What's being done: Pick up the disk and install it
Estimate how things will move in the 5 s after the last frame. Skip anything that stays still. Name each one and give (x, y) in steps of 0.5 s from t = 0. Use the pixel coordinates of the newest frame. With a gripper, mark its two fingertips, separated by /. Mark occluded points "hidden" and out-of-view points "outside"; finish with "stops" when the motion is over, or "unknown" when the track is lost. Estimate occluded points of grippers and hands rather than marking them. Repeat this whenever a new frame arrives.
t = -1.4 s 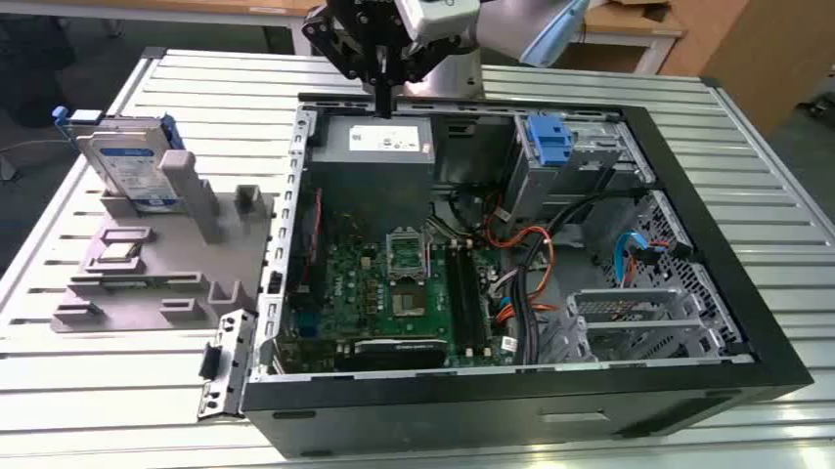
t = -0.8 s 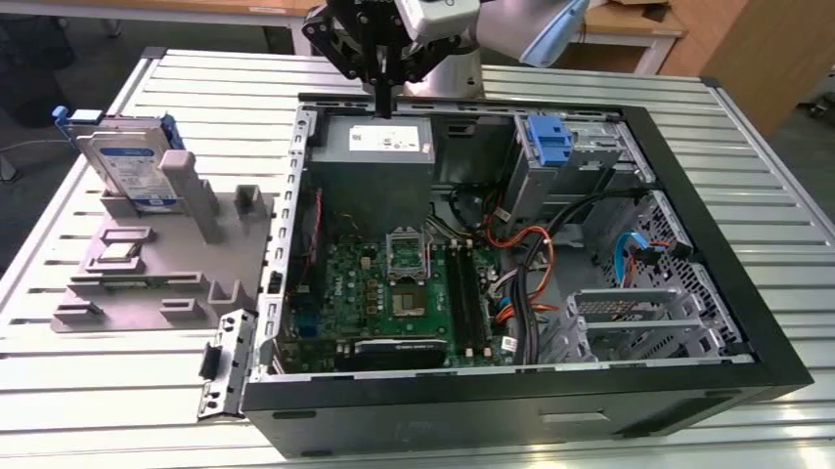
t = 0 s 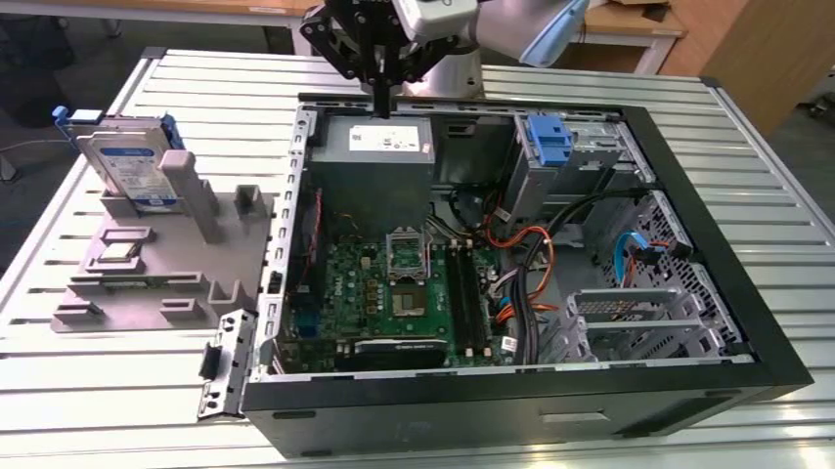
gripper: (388, 118)/(388, 118) (382, 118)/(382, 118) (376, 118)/(376, 118) (374, 118)/(374, 118) (372, 118)/(372, 118) (371, 118)/(371, 118) stops

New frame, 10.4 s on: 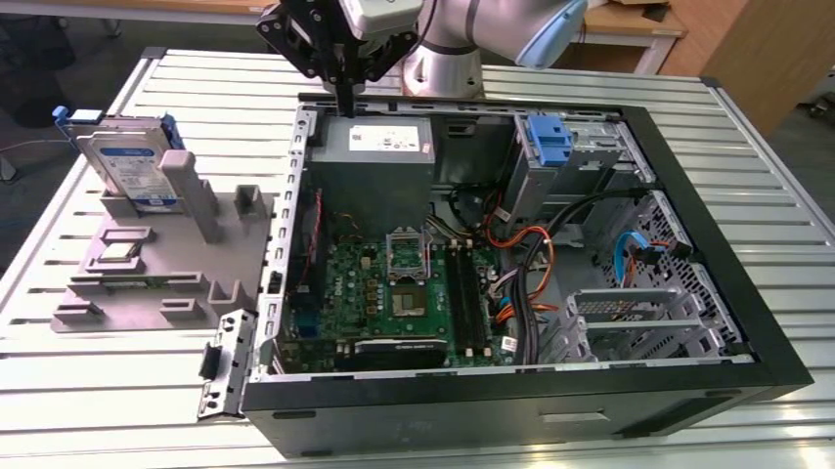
gripper: (354, 118)/(354, 118) (350, 118)/(350, 118) (340, 119)/(340, 119) (327, 119)/(327, 119) (311, 119)/(311, 119) (292, 120)/(292, 120) (283, 120)/(283, 120) (281, 120)/(281, 120) (281, 120)/(281, 120) (281, 120)/(281, 120) (274, 121)/(274, 121)

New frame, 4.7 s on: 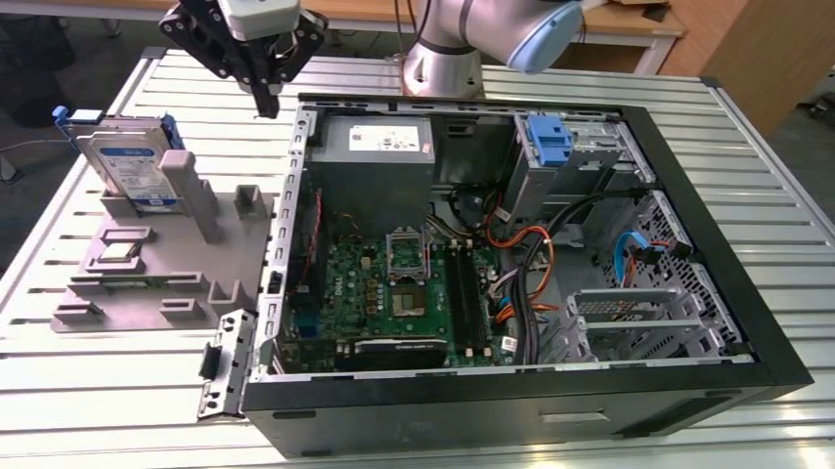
gripper: (279, 120)/(279, 120) (270, 121)/(270, 121) (258, 121)/(258, 121) (253, 121)/(253, 121) (252, 121)/(252, 121) (252, 121)/(251, 121) (249, 121)/(249, 121) (243, 121)/(243, 121) stops

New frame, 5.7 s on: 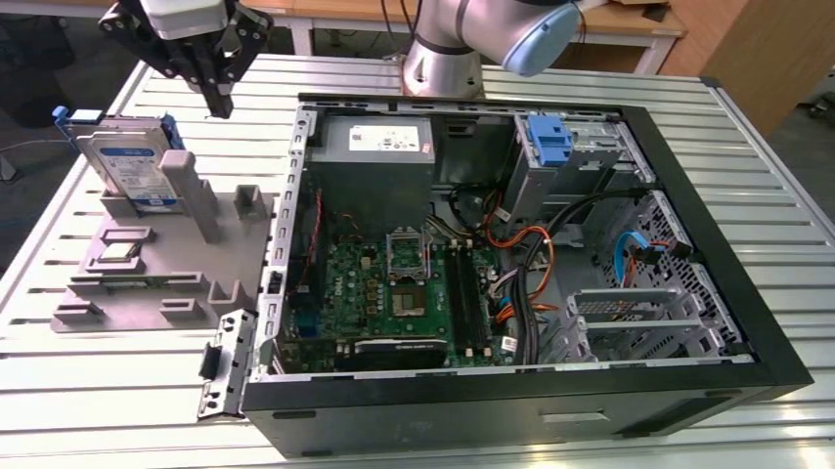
gripper: (231, 121)/(231, 121) (223, 122)/(223, 122) (212, 123)/(212, 123) (201, 124)/(201, 124) (195, 124)/(195, 124) (194, 124)/(194, 124) (194, 126)/(194, 126) (194, 126)/(194, 126) (193, 127)/(193, 127) (190, 127)/(190, 127) (186, 128)/(186, 128)

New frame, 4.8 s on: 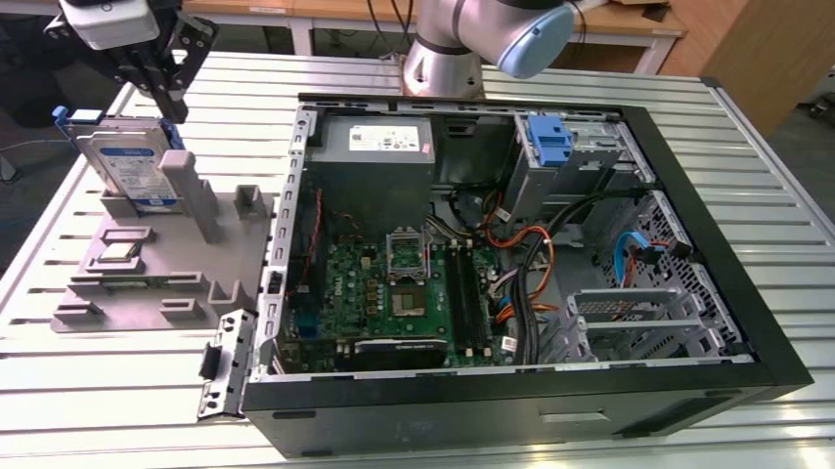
gripper: (188, 127)/(187, 127) (184, 128)/(184, 128) (181, 129)/(181, 129) (178, 130)/(178, 130) (174, 129)/(174, 129) (169, 127)/(169, 127) (167, 127)/(167, 127) stops

